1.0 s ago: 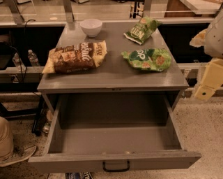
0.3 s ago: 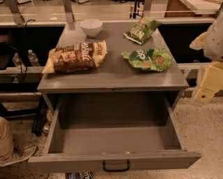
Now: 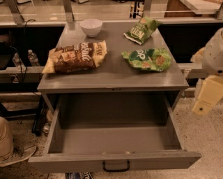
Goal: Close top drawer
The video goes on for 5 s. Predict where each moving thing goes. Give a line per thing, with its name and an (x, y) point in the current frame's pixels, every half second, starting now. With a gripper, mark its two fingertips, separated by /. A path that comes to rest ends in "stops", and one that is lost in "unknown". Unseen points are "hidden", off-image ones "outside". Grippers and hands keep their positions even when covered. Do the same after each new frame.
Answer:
gray drawer with black handle: (115, 131) (115, 131) (115, 131) (115, 131) (115, 131) (115, 131) (115, 131) (114, 128) (114, 122) stops
gripper with yellow fingers: (195, 115)/(192, 60) (192, 136)/(194, 84) (188, 151)/(196, 103) (187, 156)/(195, 111) (185, 170)/(194, 132) (182, 177)/(191, 148) (177, 178)/(186, 158) (171, 176)/(182, 155) (165, 167)/(175, 147) (162, 164)/(172, 144) (155, 155)/(166, 137)

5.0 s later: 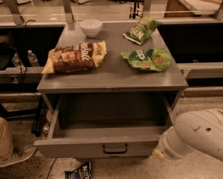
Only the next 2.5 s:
gray drawer with black handle: (114, 120) (113, 114) (113, 109) (113, 103) (112, 100) (112, 98)
gripper with yellow fingers: (155, 155)/(166, 137) (147, 147)/(158, 130) (141, 140)/(151, 123) (140, 130)/(149, 114) (140, 123)/(149, 108) (140, 118)/(149, 104)

